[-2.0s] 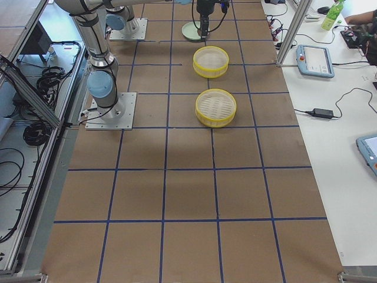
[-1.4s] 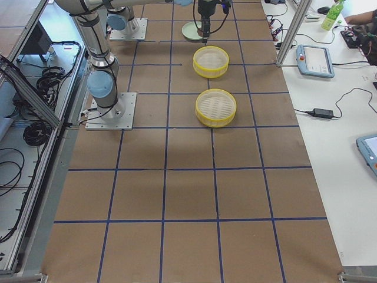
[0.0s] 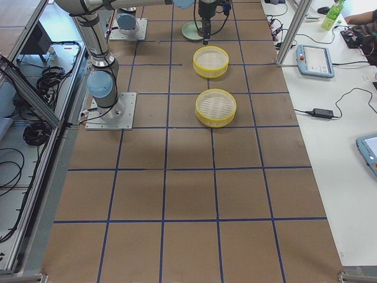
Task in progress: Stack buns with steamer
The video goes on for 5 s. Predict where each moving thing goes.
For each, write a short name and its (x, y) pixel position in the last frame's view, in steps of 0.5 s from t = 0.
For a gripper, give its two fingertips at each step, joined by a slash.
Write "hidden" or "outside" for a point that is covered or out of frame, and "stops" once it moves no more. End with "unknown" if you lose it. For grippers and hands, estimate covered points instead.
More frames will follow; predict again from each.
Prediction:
yellow steamer basket: (216, 108) (216, 108) (216, 108) (216, 108) (216, 108) (215, 108) (214, 108) (214, 101) (216, 83) (218, 65) (218, 54)
white bun: hidden hidden hidden hidden (207, 25) (209, 34) (213, 44) (215, 51) hidden hidden hidden
robot's left gripper: (200, 18)/(204, 23) (200, 23)/(204, 27) (200, 25)/(203, 29) (202, 25)/(203, 26) (207, 21)/(207, 22) (209, 31)/(209, 31) (212, 41)/(213, 41) (207, 42)/(218, 43) (206, 40)/(217, 41) (204, 28)/(208, 35) (204, 20)/(202, 30)
robot's right gripper: (204, 33)/(205, 44) (206, 35)/(208, 46) (210, 51)/(213, 64) (220, 81)/(224, 96) (221, 107)/(224, 121) (215, 115)/(217, 127) (214, 121)/(215, 126) (218, 120)/(218, 121) (224, 97)/(224, 98) (220, 70)/(220, 71) (213, 61)/(213, 62)

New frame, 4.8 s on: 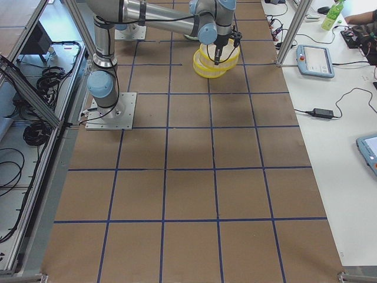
yellow steamer basket: (219, 55) (216, 54) (213, 53) stops
robot's left gripper: (204, 21)/(204, 30) (201, 23)/(199, 32) (200, 26)/(198, 34) (199, 29)/(199, 31) (200, 29)/(200, 30) (203, 28)/(204, 28) (210, 32)/(213, 32) (208, 33)/(219, 32) (212, 15)/(222, 14) outside outside
robot's right gripper: (216, 64)/(216, 65) (211, 60)/(211, 61) (210, 61)/(209, 62) (209, 63)/(208, 64) (211, 59)/(209, 65) (216, 52)/(216, 63) (205, 41)/(205, 52) (200, 34)/(201, 46) (201, 35)/(202, 46) (203, 35)/(204, 47) (204, 38)/(206, 50)

